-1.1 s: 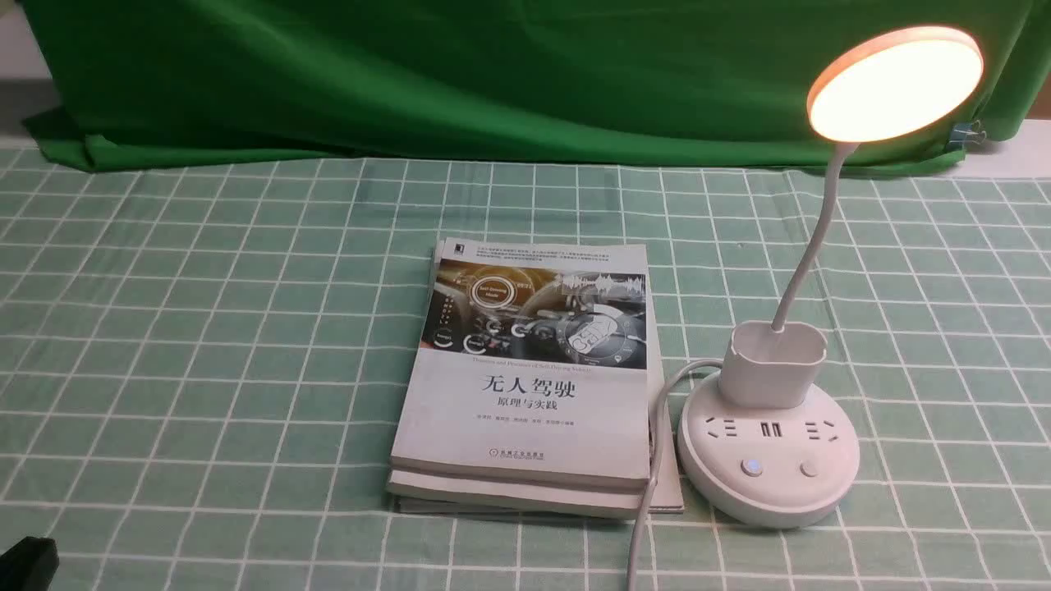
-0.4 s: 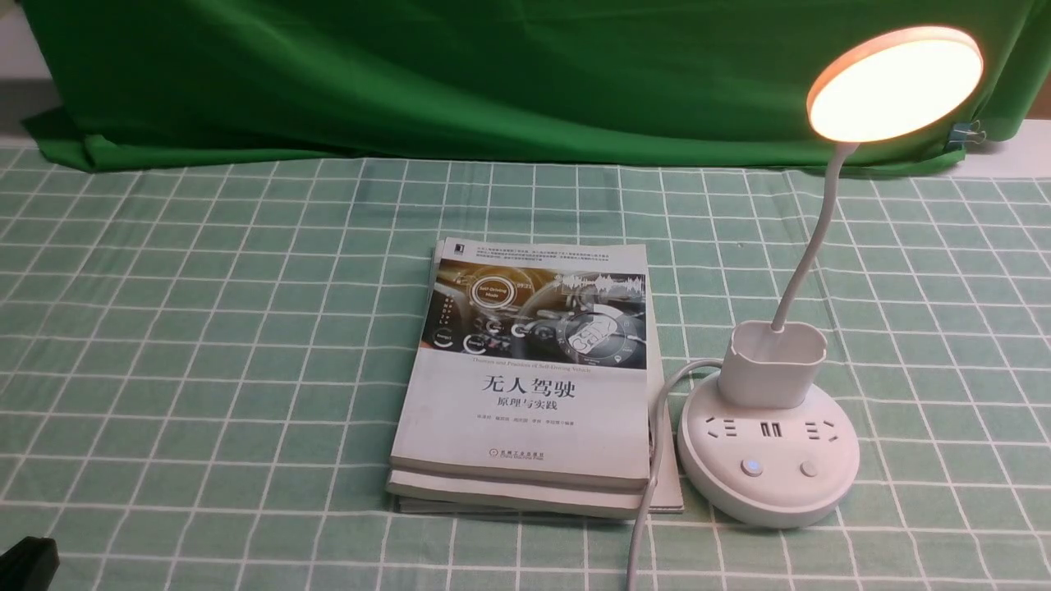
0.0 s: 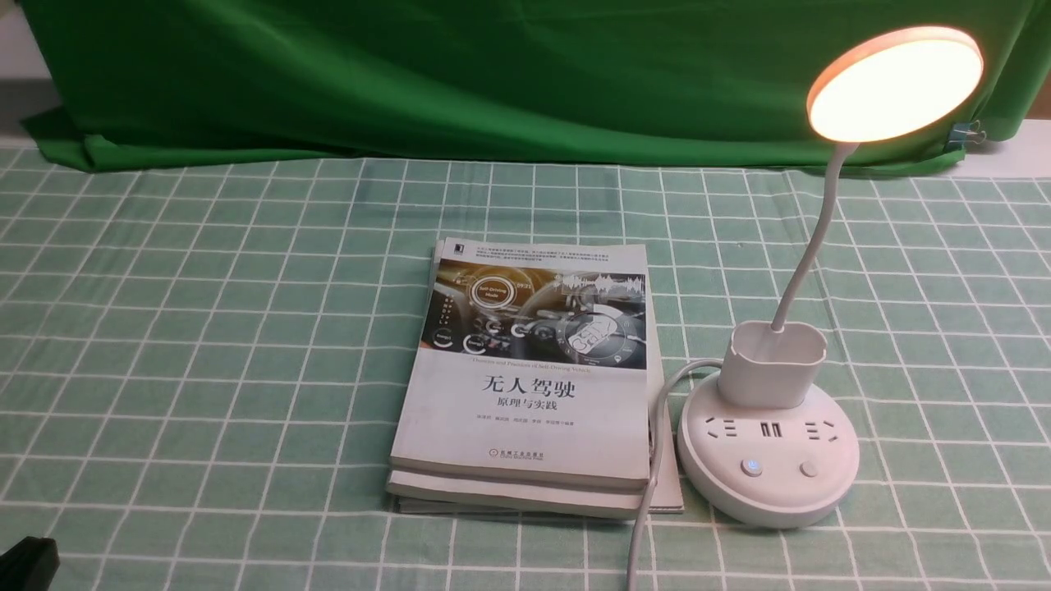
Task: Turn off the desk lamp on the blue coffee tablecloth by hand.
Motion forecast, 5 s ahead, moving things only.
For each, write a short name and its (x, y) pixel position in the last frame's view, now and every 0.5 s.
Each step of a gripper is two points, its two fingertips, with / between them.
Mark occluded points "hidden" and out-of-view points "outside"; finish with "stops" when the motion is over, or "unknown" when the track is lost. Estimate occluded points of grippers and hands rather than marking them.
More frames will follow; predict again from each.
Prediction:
robot's right gripper: outside outside (950, 455)/(956, 454) (834, 467)/(838, 466) (813, 464)/(817, 463) (811, 440)/(815, 439) (808, 462)/(813, 461) (806, 456)/(810, 456) (809, 430)/(814, 429) (806, 462)/(811, 461) (814, 430)/(819, 429)

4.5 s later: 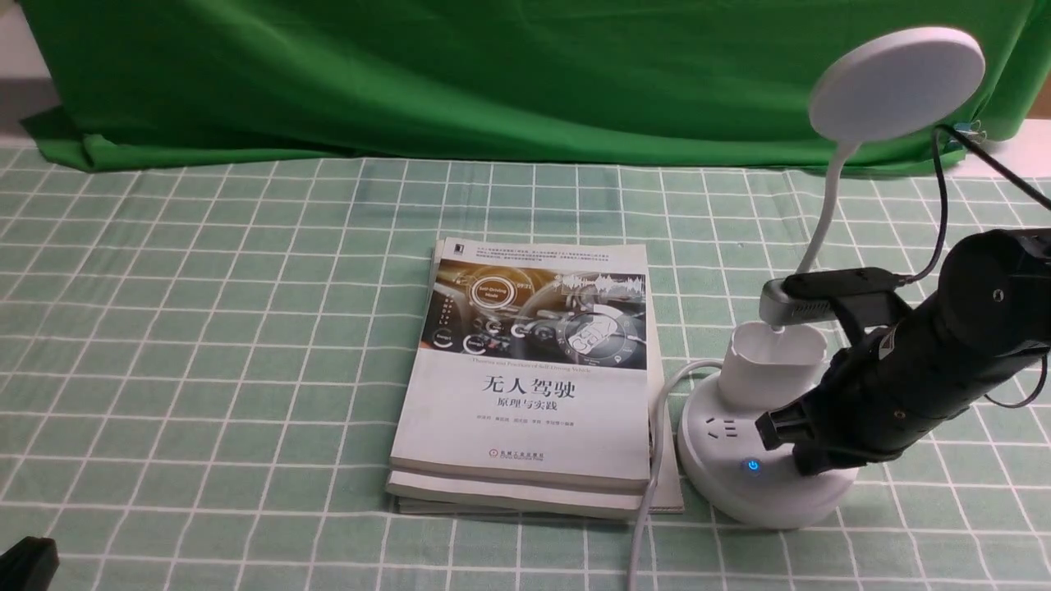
robot's right gripper: (805, 461)/(810, 460) (814, 428)/(819, 427) (805, 459)/(809, 458) (854, 435)/(859, 434) (961, 484)/(972, 483) outside outside outside outside stops

